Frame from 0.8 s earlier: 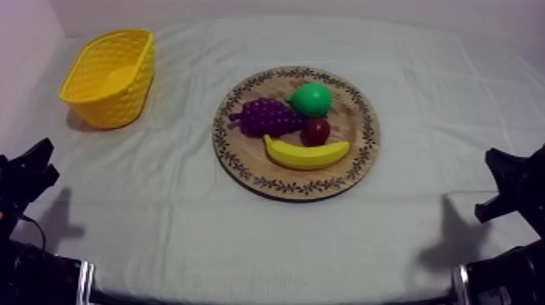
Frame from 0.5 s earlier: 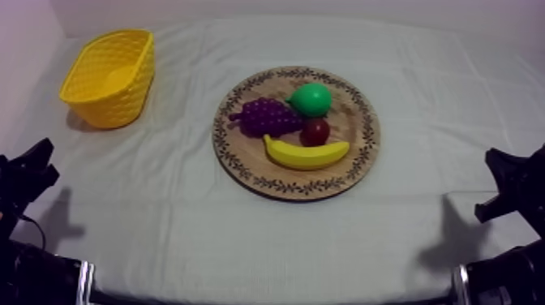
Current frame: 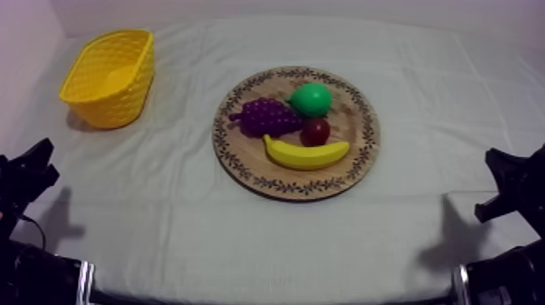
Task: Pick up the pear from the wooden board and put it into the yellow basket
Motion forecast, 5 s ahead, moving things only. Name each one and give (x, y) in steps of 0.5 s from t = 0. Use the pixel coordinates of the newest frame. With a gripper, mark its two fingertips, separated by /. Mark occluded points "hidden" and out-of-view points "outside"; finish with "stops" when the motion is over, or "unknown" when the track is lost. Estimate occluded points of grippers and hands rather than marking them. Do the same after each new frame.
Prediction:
robot's left gripper: (43, 144)/(43, 144) (40, 144)/(40, 144) (5, 103)/(5, 103) (3, 1)/(3, 1) outside outside outside (289, 28)/(313, 78) (299, 51)/(320, 99) (304, 69)/(323, 111) (301, 85)/(318, 121)

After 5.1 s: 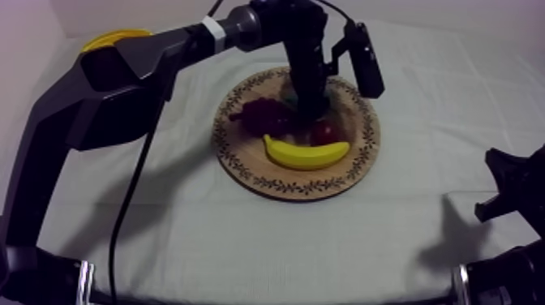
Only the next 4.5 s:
green pear: (307, 101) (298, 79) (206, 11) (105, 11) (107, 63) (106, 97) stops
robot's left gripper: (302, 87)/(317, 118) (291, 73)/(308, 98) outside/(215, 7) outside/(112, 5) (70, 31)/(111, 38) (47, 13)/(81, 13) (18, 17)/(22, 16) (19, 102)/(19, 102) (33, 146)/(33, 146) (31, 145)/(31, 145)

